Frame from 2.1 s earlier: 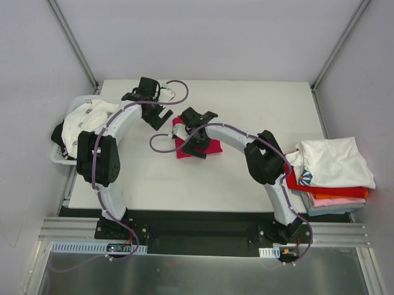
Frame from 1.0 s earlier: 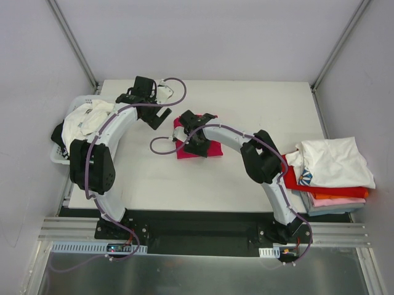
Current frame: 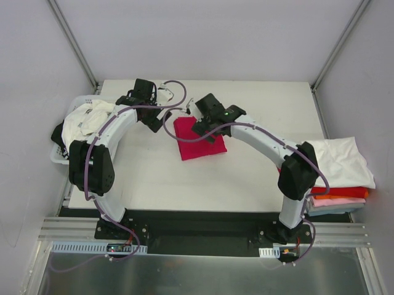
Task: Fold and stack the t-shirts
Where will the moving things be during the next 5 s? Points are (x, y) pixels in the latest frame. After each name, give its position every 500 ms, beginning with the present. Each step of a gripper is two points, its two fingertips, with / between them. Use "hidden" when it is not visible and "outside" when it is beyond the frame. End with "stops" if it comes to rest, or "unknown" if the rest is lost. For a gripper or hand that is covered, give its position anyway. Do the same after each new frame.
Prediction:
folded magenta t-shirt: (199, 136) (199, 136) (199, 136) (199, 136) (199, 136) (198, 136) (194, 138) (191, 139) (193, 140) (201, 142) (213, 142)
robot's right gripper: (211, 136)/(222, 120) (221, 132)/(235, 124) (218, 129)/(228, 129) (217, 132)/(227, 134) (217, 134)/(226, 137) (209, 138)/(218, 141) (206, 143)/(212, 146) (207, 150)/(208, 150) (208, 151)/(209, 151) (217, 145)/(217, 145) (229, 148)/(229, 148)

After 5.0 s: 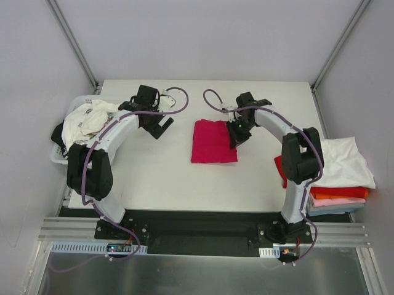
folded magenta t-shirt: (214, 142) (241, 145) (264, 149) (286, 144) (301, 139) (311, 141) (327, 133) (331, 138) (327, 155) (331, 163) (334, 165)
robot's right gripper: (232, 148)/(232, 148) (254, 145)/(254, 145) (278, 152)/(278, 152) (297, 143)/(297, 143) (313, 139)/(313, 139) (326, 144)/(327, 144) (340, 142)/(341, 142) (349, 149)/(349, 149) (344, 169)/(344, 169) (352, 186)/(352, 186) (348, 189)/(361, 191)

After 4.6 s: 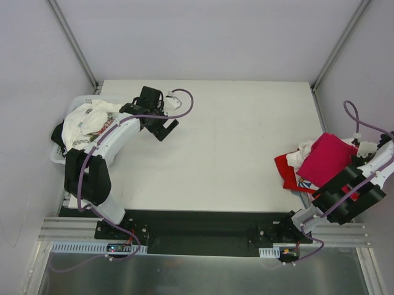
robot's left gripper: (151, 121)/(165, 136) (151, 121)/(165, 136) (152, 121)/(166, 136) (152, 121)/(166, 136) (152, 122)/(166, 137) (152, 122)/(166, 137) (152, 122)/(166, 137) (142, 119)/(160, 131) (133, 114)/(153, 124) (131, 117)/(151, 126) (131, 117)/(151, 127)
robot's right gripper: (351, 189)/(351, 189) (348, 187)/(364, 189) (356, 172)/(375, 174) (340, 157)/(357, 158) (328, 166)/(343, 166) (329, 159)/(344, 158) (312, 144)/(331, 139) (279, 145)/(300, 134) (255, 149)/(272, 136) (250, 145)/(266, 132) (250, 147)/(267, 133)

